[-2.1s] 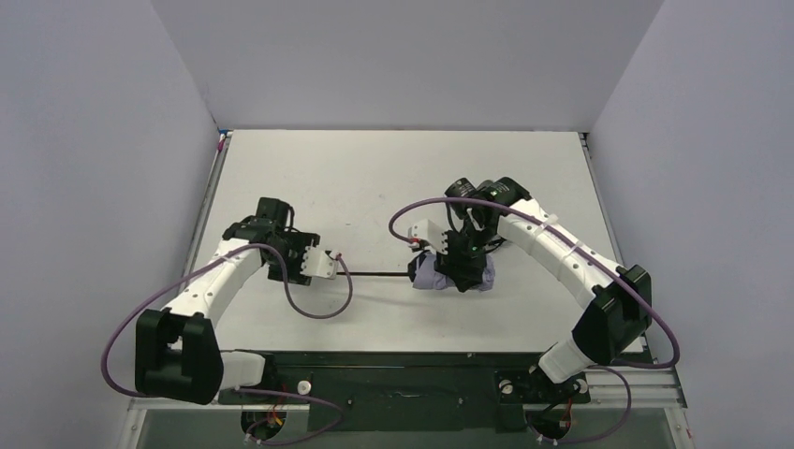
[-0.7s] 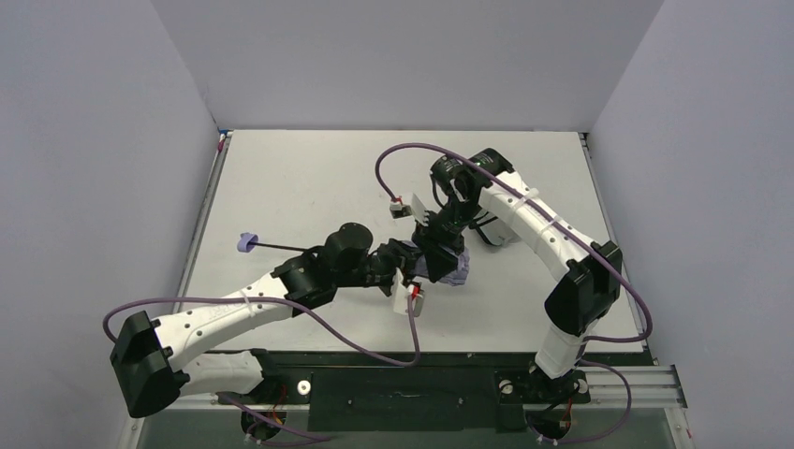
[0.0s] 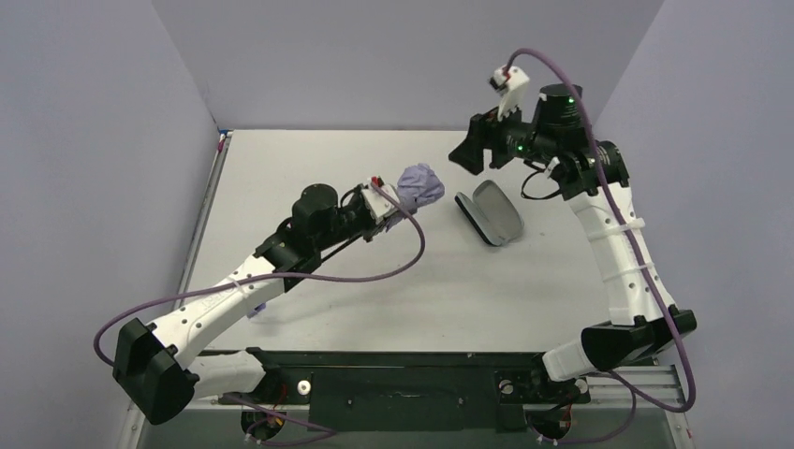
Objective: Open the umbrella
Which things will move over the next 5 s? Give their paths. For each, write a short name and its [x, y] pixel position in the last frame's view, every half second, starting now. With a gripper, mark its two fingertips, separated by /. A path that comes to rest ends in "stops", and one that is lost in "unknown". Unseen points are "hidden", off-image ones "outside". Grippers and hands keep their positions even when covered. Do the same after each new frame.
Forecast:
lavender umbrella with black lining: [377, 218] [385, 174] [389, 179] [390, 177] [391, 184] [398, 178] [397, 176] [397, 179] [397, 182] stops
robot's left gripper: [397, 203]/[400, 208] [388, 143]/[393, 144] [394, 144]/[398, 145] [393, 141]/[397, 142] [399, 149]/[403, 150] [404, 142]/[407, 143] [402, 142]/[405, 144] [404, 146]/[408, 147] [405, 151]/[409, 153] [406, 152]/[409, 153] [411, 157]/[414, 159]
robot's right gripper: [450, 155]/[467, 145] [426, 143]/[443, 143] [408, 139]/[417, 140] [411, 138]/[411, 138] [422, 148]/[422, 148] [449, 175]/[453, 173] [429, 173]/[453, 161] [422, 160]/[439, 157] [428, 150]/[439, 149] [428, 155]/[431, 155] [442, 161]/[442, 161]

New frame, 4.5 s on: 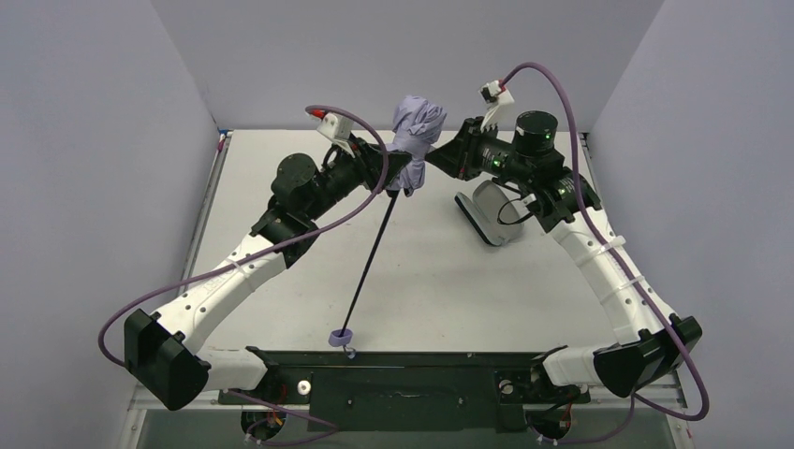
lavender umbrella with black lining: [397, 184] [399, 187] [396, 178] [392, 167] [396, 152] [396, 143] [382, 173] [379, 195] [374, 208] [377, 223] [376, 205]
robot's left gripper: [406, 152]/[409, 153] [413, 160]/[416, 162] [392, 134]/[395, 134] [388, 125]/[390, 124] [377, 113]/[382, 111] [317, 125]/[346, 163] [384, 163]/[381, 199] [390, 173]/[386, 186] [387, 186]/[386, 188] [386, 198]/[387, 202] [385, 167]/[387, 170]
robot's right gripper: [428, 156]/[429, 155] [443, 163]/[443, 163] [440, 178]/[461, 172] [389, 191]/[404, 184] [382, 179]/[382, 179] [390, 181]/[391, 181] [388, 210]/[388, 211] [388, 219]/[388, 219] [383, 230]/[384, 230] [417, 148]/[428, 150] [428, 155]/[447, 141]

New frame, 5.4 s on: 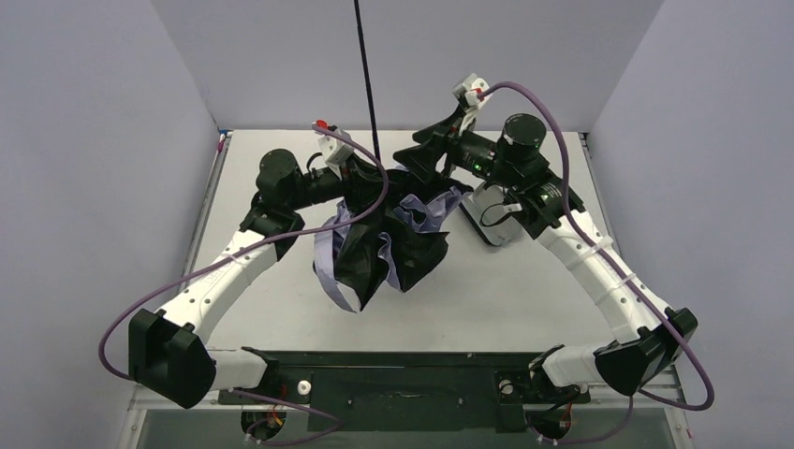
lavender umbrella with black lining: [382, 217] [383, 221] [386, 224] [391, 227] [426, 177] [397, 195] [397, 192] [389, 199] [394, 196] [377, 187] [384, 192]
robot's left gripper: [397, 178]/[398, 182] [404, 192]/[405, 195] [409, 197]/[410, 200] [346, 160]/[365, 178] [333, 160]/[356, 180] [354, 161]/[370, 186] [402, 187]/[407, 204] [399, 230]/[399, 231] [377, 223]/[381, 261] [285, 135]/[316, 148] [300, 138]/[328, 159]
robot's right gripper: [395, 152]/[410, 138] [379, 161]/[390, 145] [376, 164]/[376, 163] [397, 176]/[398, 175] [457, 131]/[458, 131] [429, 136]/[430, 136] [416, 140]/[417, 140] [421, 145]/[422, 144] [416, 142]/[416, 142] [407, 129]/[408, 129] [425, 122]/[425, 122]

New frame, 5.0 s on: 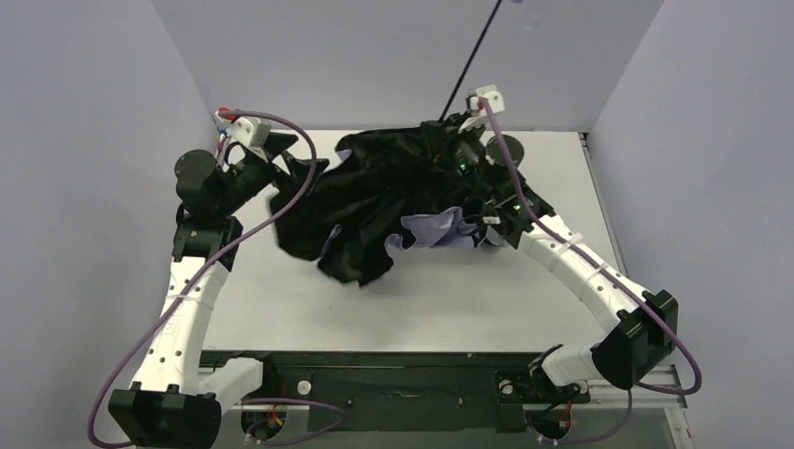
lavender umbrella with black lining: [385, 191] [378, 209] [374, 219] [373, 222] [373, 229] [375, 232] [379, 236] [379, 234] [381, 230] [391, 241] [393, 241]
robot's left gripper: [300, 138]/[328, 158] [366, 166]/[374, 180] [394, 180]/[397, 187] [399, 183]/[400, 186] [398, 193]/[399, 196] [398, 198]/[399, 201] [397, 205]/[397, 209] [398, 204]/[398, 208] [403, 198]/[406, 201] [408, 226]/[411, 228] [406, 219]/[411, 221]
robot's right gripper: [423, 123]/[424, 122] [386, 153]/[386, 153] [384, 155]/[385, 154] [385, 159]/[386, 158] [389, 170]/[390, 169] [389, 174]/[390, 174] [391, 179]/[392, 179] [394, 178]/[395, 177] [401, 173]/[402, 172] [406, 198]/[407, 198] [405, 190]/[407, 190]

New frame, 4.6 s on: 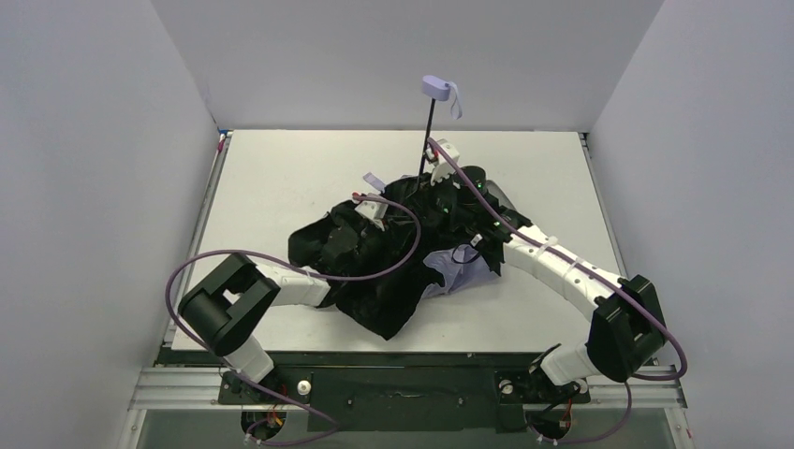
lavender umbrella with black lining: [393, 244] [393, 241] [381, 244] [379, 243] [377, 244] [377, 247] [381, 247] [390, 246] [388, 243] [380, 242] [375, 253]
robot's left gripper: [408, 225]/[411, 227] [400, 219]/[408, 222] [392, 210]/[402, 218] [397, 206]/[412, 217] [397, 198]/[413, 211] [399, 197]/[409, 204] [401, 201]/[406, 204] [404, 216]/[410, 219] [402, 221]/[409, 224] [392, 233]/[411, 241] [380, 238]/[408, 256]
robot's right gripper: [406, 197]/[407, 197] [402, 192]/[403, 191] [393, 192]/[394, 192] [387, 189]/[388, 188] [386, 193]/[387, 192] [387, 197]/[388, 196] [389, 197]/[390, 196] [393, 201]/[394, 200] [393, 186]/[394, 186] [391, 187]/[392, 186] [386, 190]/[387, 190]

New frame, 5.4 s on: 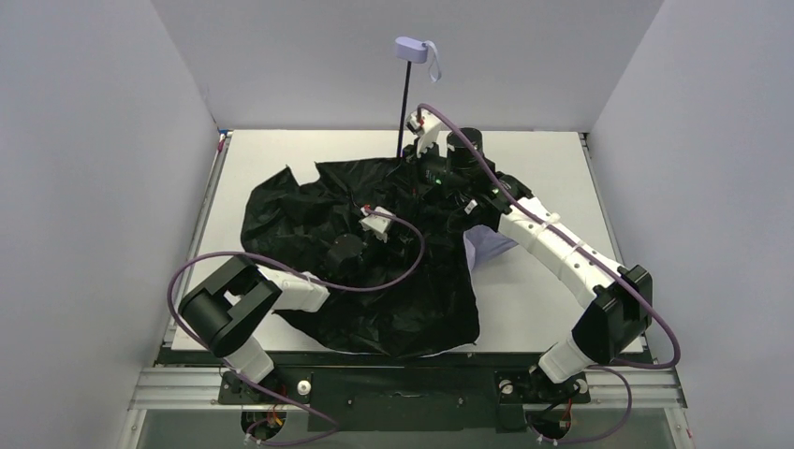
lavender umbrella with black lining: [373, 249] [365, 247] [362, 243] [364, 238] [368, 232] [369, 233] [367, 234] [365, 233] [351, 221] [336, 209] [329, 202]
robot's left gripper: [382, 224]/[410, 242] [382, 208]/[408, 232] [400, 195]/[406, 202] [400, 200]/[404, 203] [397, 199]/[403, 203] [383, 200]/[393, 207] [384, 171]/[398, 187] [392, 185]/[396, 190] [391, 187]/[394, 191] [392, 184]/[393, 184] [352, 157]/[353, 158]
robot's right gripper: [388, 174]/[389, 174] [387, 183]/[387, 182] [386, 184]/[387, 183] [390, 180]/[391, 179] [390, 171]/[391, 170] [385, 170]/[386, 169] [386, 164]/[387, 163] [387, 170]/[387, 169] [387, 164]/[388, 164] [386, 161]/[387, 160] [410, 210]/[428, 190]

